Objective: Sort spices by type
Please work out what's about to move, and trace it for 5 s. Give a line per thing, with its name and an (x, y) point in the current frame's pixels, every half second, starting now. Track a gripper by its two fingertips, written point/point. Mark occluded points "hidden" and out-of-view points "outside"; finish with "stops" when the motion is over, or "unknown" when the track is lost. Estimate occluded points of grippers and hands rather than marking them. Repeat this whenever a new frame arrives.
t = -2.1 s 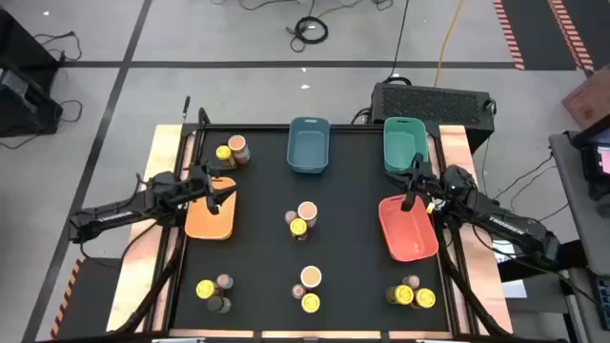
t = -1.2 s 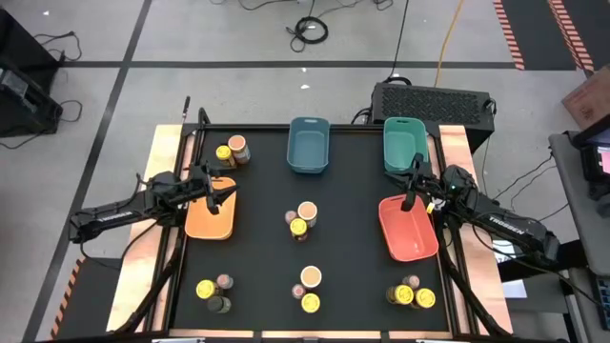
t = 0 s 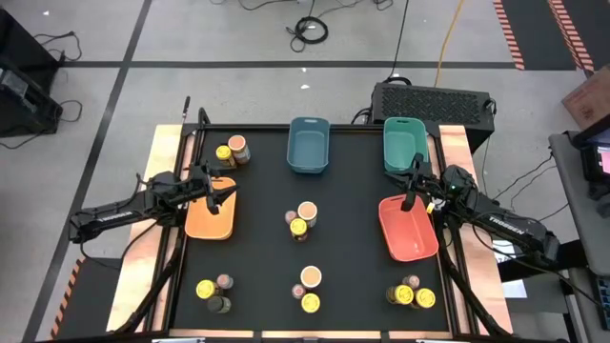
left gripper: (237, 187)/(235, 169) (237, 185)/(235, 168) (229, 171)/(223, 155) (230, 164)/(222, 148) (249, 169)/(243, 152) (268, 175)/(264, 156) (282, 194)/(281, 176) (293, 218)/(297, 201) (304, 242)/(313, 227) stops
right gripper: (385, 172)/(388, 181) (385, 172)/(388, 181) (388, 167)/(390, 175) (385, 164)/(386, 172) (371, 165)/(372, 175) (356, 166)/(357, 177) (352, 175)/(353, 187) (351, 186)/(352, 199) (351, 197)/(352, 211) stops

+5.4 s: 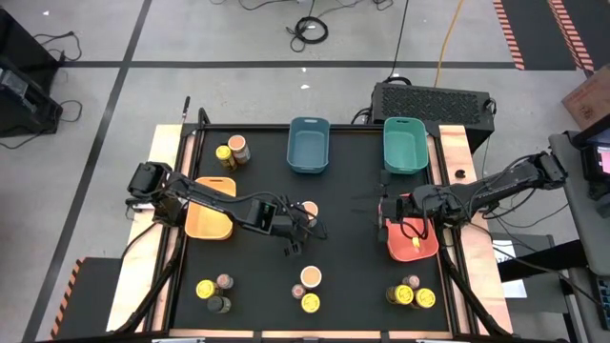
yellow-lidded brown spice jar: hidden hidden (248, 195) (240, 192) (230, 189) hidden hidden hidden (223, 191) stops
left gripper: (303, 239)/(309, 223) (299, 235)/(306, 220) (260, 212)/(265, 196) (243, 203)/(247, 188) (234, 199)/(237, 184) (232, 200)/(234, 184) (230, 201)/(232, 184) (230, 204)/(233, 179) (233, 198)/(235, 172) (213, 242)/(228, 223) (204, 287)/(225, 273)

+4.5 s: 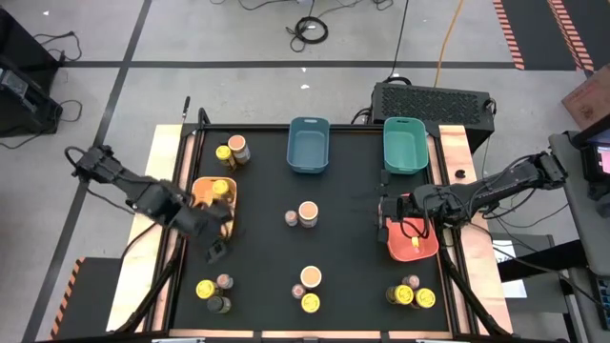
left gripper: (213, 242)/(228, 223) (204, 287)/(225, 273) (205, 292)/(226, 279) (205, 293)/(225, 280) (206, 295)/(226, 282) (205, 295)/(225, 281) (204, 291)/(224, 277) (204, 292)/(224, 279) (205, 294)/(224, 280) stops

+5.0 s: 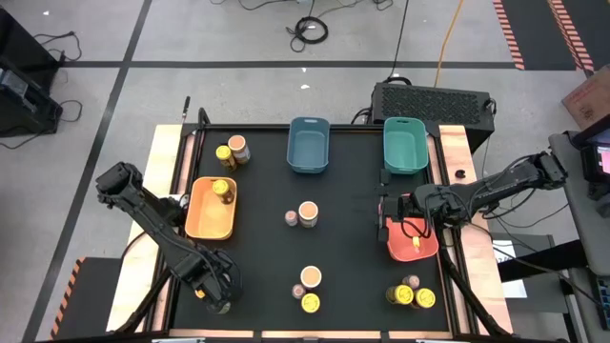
yellow-lidded tan spice jar: (209, 290) (208, 289) (206, 282) (202, 269) hidden (232, 198) (232, 200) (223, 199) (212, 194) (208, 192) (207, 192)
left gripper: (205, 297)/(222, 284) (205, 297)/(221, 285) (203, 290)/(218, 279) (201, 265)/(214, 253) (209, 217)/(218, 203) (222, 204)/(236, 197) (224, 202)/(240, 196) (215, 202)/(232, 196) (205, 199)/(222, 192) (201, 197)/(218, 191) (199, 195)/(217, 189)

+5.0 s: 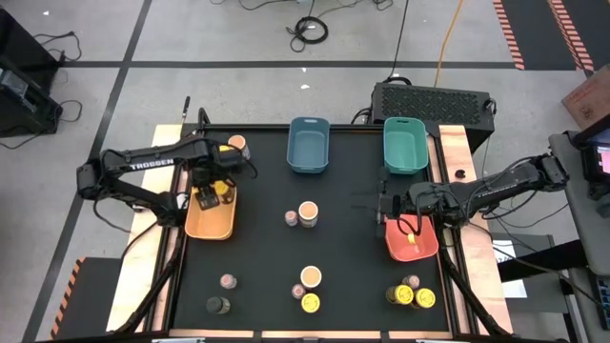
left gripper: (199, 195)/(217, 189) (200, 194)/(219, 187) (200, 193)/(220, 185) (200, 189)/(222, 181) (214, 180)/(233, 170) (256, 200)/(263, 178) (245, 189)/(253, 168) (226, 155)/(239, 141) (249, 175)/(255, 158) (272, 195)/(271, 175) (279, 232)/(287, 210)
right gripper: (350, 193)/(350, 206) (350, 193)/(350, 206) (350, 193)/(350, 206) (350, 193)/(350, 206) (350, 195)/(350, 207) (350, 195)/(350, 208) (350, 195)/(350, 208) (349, 200)/(350, 212) (347, 218)/(350, 230) (344, 235)/(350, 248) (357, 264)/(367, 280)

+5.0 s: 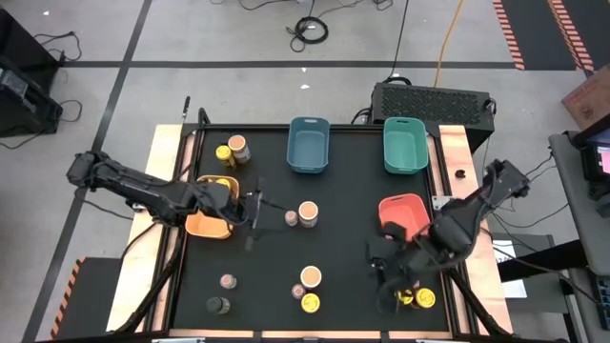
right gripper: (357, 264)/(367, 280) (399, 282)/(418, 293) (405, 290)/(426, 299) (412, 291)/(435, 300) (411, 291)/(434, 301) (410, 291)/(432, 302) (409, 291)/(431, 303) stops

